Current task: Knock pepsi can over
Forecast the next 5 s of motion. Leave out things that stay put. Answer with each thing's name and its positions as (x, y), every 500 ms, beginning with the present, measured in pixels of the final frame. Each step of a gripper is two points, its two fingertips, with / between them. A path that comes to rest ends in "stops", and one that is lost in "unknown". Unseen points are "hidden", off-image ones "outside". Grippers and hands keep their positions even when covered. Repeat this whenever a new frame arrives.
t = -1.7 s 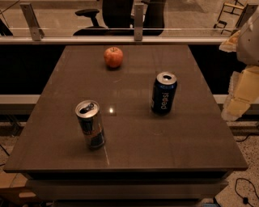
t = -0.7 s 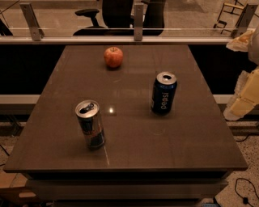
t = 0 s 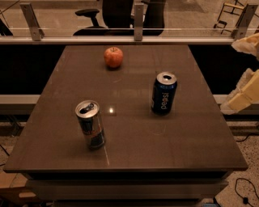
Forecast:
robot gripper with cream fingers: (224, 110)/(234, 46) (224, 109)/(240, 52) (221, 109)/(242, 59) (213, 112)/(235, 63) (200, 115)/(221, 69) (188, 118)/(207, 74) (182, 116)/(201, 72) (178, 112)/(197, 69) (175, 109)/(194, 66) (172, 109)/(189, 66) (167, 110)/(183, 68)

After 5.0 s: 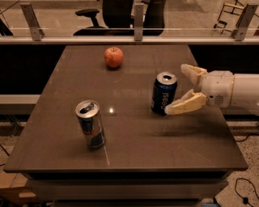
blue pepsi can: (164, 93) (164, 93) (164, 93) (164, 92) (163, 91) (163, 92) (162, 87) (164, 79) (166, 73) (171, 67) (175, 65)
robot gripper with cream fingers: (167, 110)/(183, 68) (162, 112)/(176, 70) (158, 108)/(170, 72) (155, 102)/(165, 75) (151, 96)/(159, 77) (150, 97)/(159, 77) (150, 92)/(158, 72) (151, 86)/(159, 65) (153, 80)/(161, 60) (158, 77)/(165, 56) (161, 76)/(168, 55)

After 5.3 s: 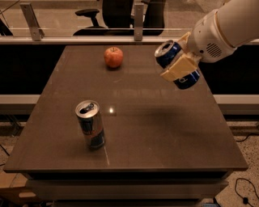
blue pepsi can: (177, 65) (184, 62) (193, 60) (205, 59) (217, 61) (228, 70) (237, 78) (229, 77) (214, 81) (204, 88) (197, 96)
robot gripper with cream fingers: (163, 76)/(170, 56) (169, 75)/(175, 55) (178, 73)/(183, 53) (189, 72)/(193, 53) (200, 75)/(203, 55) (210, 83)/(213, 62) (219, 90)/(221, 69) (212, 89)/(215, 69) (200, 93)/(203, 73) (192, 98)/(195, 80) (185, 106)/(189, 87)

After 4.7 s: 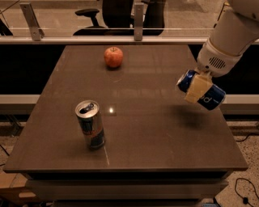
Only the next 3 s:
blue pepsi can: (201, 90) (195, 99) (190, 103) (186, 105) (185, 105) stops
robot gripper with cream fingers: (189, 100)/(193, 82) (184, 109)/(187, 90) (179, 114)/(183, 95) (175, 116)/(179, 97) (173, 116)/(178, 97) stops

